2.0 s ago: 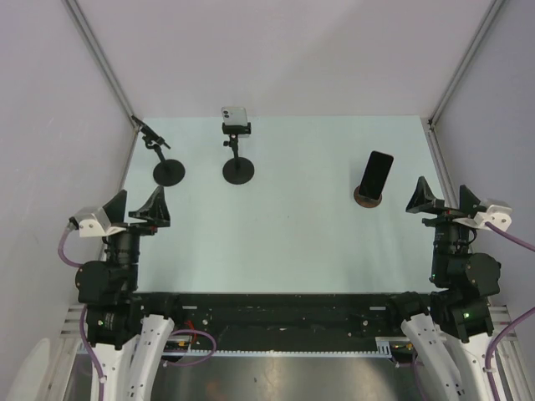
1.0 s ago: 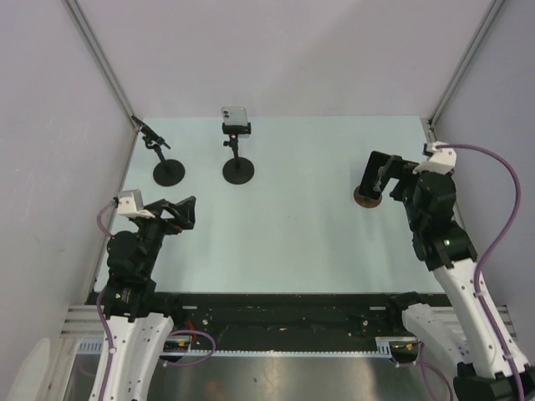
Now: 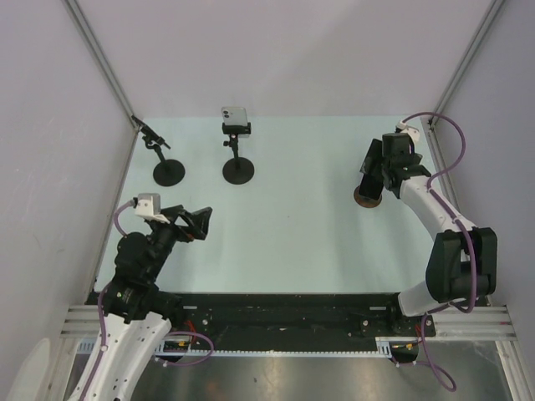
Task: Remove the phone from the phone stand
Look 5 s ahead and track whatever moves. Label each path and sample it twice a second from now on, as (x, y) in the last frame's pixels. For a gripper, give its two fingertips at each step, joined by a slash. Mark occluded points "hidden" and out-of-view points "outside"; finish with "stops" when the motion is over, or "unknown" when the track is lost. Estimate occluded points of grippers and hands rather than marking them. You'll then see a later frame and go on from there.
black phone with pink edge: (376, 175) (376, 175) (376, 175) (368, 169) (330, 174) (297, 203) (293, 212) (288, 219) (273, 237) (259, 246) (247, 242)
robot's left gripper: (183, 206)/(210, 207) (187, 206)/(213, 209) (188, 207)/(214, 209) (194, 209)/(220, 210) (225, 205)/(248, 207) (259, 218)/(283, 223) (278, 226)/(287, 227) (285, 230)/(285, 230) (270, 248)/(270, 248) (252, 254)/(252, 254) (243, 254)/(243, 254)
robot's right gripper: (369, 167)/(397, 177) (365, 166)/(392, 175) (367, 170)/(388, 177) (366, 157)/(388, 163) (321, 169)/(342, 175) (284, 200)/(304, 204) (283, 206)/(302, 211) (283, 210)/(302, 216) (310, 195)/(336, 202) (324, 199)/(351, 205) (325, 200)/(352, 207)

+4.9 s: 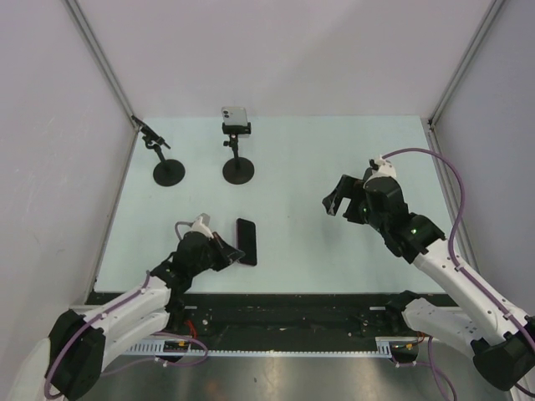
black phone with pink edge: (247, 241) (251, 246) (253, 247) stops
stand with round wooden base: (370, 188) (370, 188) (370, 188) (370, 188) (370, 188) (370, 188) (370, 188) (370, 188) (372, 177) (370, 147) (367, 142)
robot's left gripper: (242, 253)/(242, 253) (241, 262)/(249, 258) (233, 255)/(254, 247) (238, 241)/(261, 234) (244, 238)/(268, 234) (237, 225)/(261, 222) (200, 189)/(229, 195) (186, 193)/(218, 199) (190, 194)/(221, 201) (186, 194)/(218, 201) (196, 197)/(226, 204)
robot's right gripper: (325, 200)/(352, 206) (327, 201)/(355, 206) (331, 200)/(360, 205) (337, 199)/(366, 204) (340, 198)/(369, 203) (346, 198)/(376, 204) (361, 191)/(389, 201) (362, 179)/(389, 189) (365, 177)/(383, 182) (365, 140)/(383, 141) (360, 142)/(382, 142)

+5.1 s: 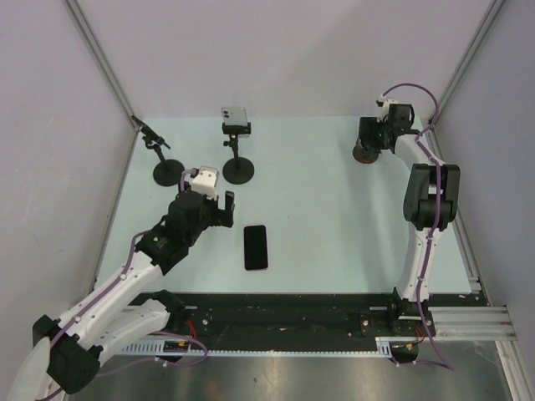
silver-backed phone: (236, 122) (236, 122) (236, 122) (236, 122) (236, 122) (236, 122) (236, 122) (241, 124) (274, 143) (321, 183) (327, 196)
black clamp stand with round base: (237, 155) (237, 155) (237, 155) (237, 155) (237, 155) (237, 155) (237, 155) (241, 156) (268, 172) (308, 205) (311, 217)
robot's left gripper: (203, 197)/(232, 204) (226, 210)/(252, 212) (240, 230)/(265, 230) (247, 231)/(271, 231) (233, 193)/(259, 193) (221, 116)/(252, 113) (221, 113)/(250, 111) (228, 108)/(250, 108) (259, 115)/(278, 121) (336, 165)/(342, 181) (332, 167)/(337, 191)
robot's right gripper: (358, 143)/(382, 143) (364, 129)/(394, 132) (343, 150)/(373, 152) (344, 152)/(374, 154) (348, 147)/(379, 150) (352, 149)/(384, 151) (352, 157)/(384, 158) (350, 159)/(382, 160) (350, 160)/(382, 160) (355, 163)/(387, 162) (361, 171)/(395, 168)

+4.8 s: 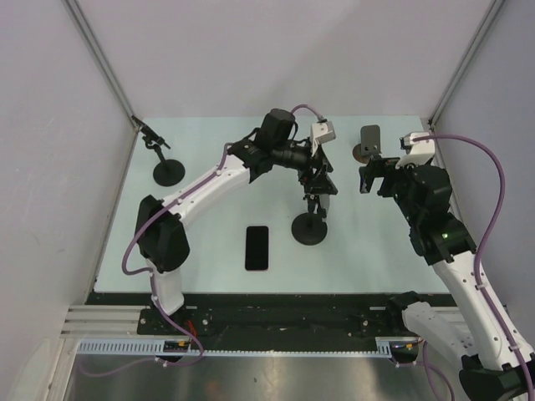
robot's left gripper: (334, 171)/(338, 192) (316, 149)/(325, 176) (264, 175)/(283, 197) (263, 183)/(281, 206) (269, 188)/(286, 211) (270, 194)/(289, 214) (285, 197)/(303, 212) (302, 202)/(309, 209) (303, 203)/(307, 207) (302, 203)/(306, 208) (293, 196)/(309, 210)
robot's right gripper: (362, 168)/(395, 165) (345, 188)/(375, 175) (321, 206)/(338, 183) (317, 207)/(330, 185) (313, 203)/(324, 186) (301, 197)/(322, 186) (306, 190)/(331, 187) (307, 189)/(331, 187) stops

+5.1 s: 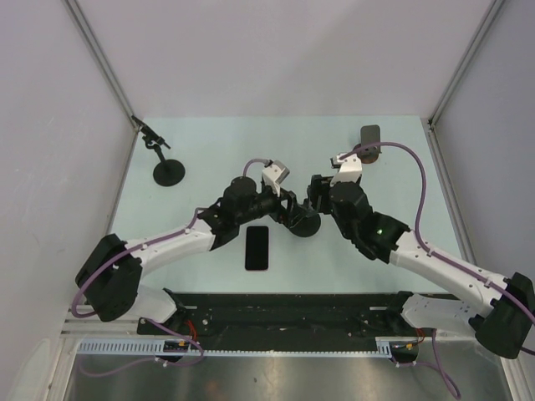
silver-backed phone: (321, 193) (321, 190) (322, 189) (320, 188) (318, 187) (318, 185) (310, 191) (304, 201) (300, 211) (295, 244) (285, 247)
robot's left gripper: (293, 196)/(309, 210) (294, 195)/(310, 206) (290, 195)/(308, 204) (283, 194)/(303, 204) (292, 192)/(306, 199) (299, 194)/(304, 197) (299, 193)/(302, 196) (294, 182)/(300, 185) (276, 169)/(293, 180) (199, 159)/(230, 164) (171, 176)/(205, 178)
robot's right gripper: (310, 188)/(335, 186) (309, 187)/(333, 186) (308, 185)/(333, 185) (306, 183)/(331, 184) (305, 182)/(330, 183) (306, 181)/(330, 181) (305, 183)/(327, 176) (297, 194)/(316, 183) (292, 203)/(311, 192) (284, 238)/(304, 229) (274, 238)/(295, 233)

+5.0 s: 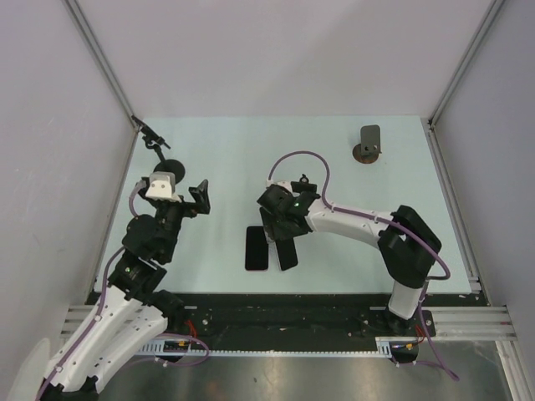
silver-backed phone: (284, 247) (312, 250) stops
black clamp stand with round base: (303, 203) (303, 203) (303, 203) (303, 203) (303, 203) (305, 200) (317, 183) (340, 150) stops
robot's left gripper: (171, 177)/(205, 179) (173, 178)/(206, 180) (174, 178)/(208, 181) (177, 178)/(211, 181) (179, 178)/(212, 182) (179, 178)/(213, 182) stops
robot's right gripper: (273, 238)/(293, 233) (282, 237)/(290, 236) (267, 232)/(287, 226) (287, 191)/(309, 181) (325, 187)/(340, 178) (317, 187)/(323, 183) (343, 162)/(344, 162) (361, 132)/(361, 132) (351, 131)/(368, 126) (350, 144)/(372, 147) (320, 235)/(337, 240)

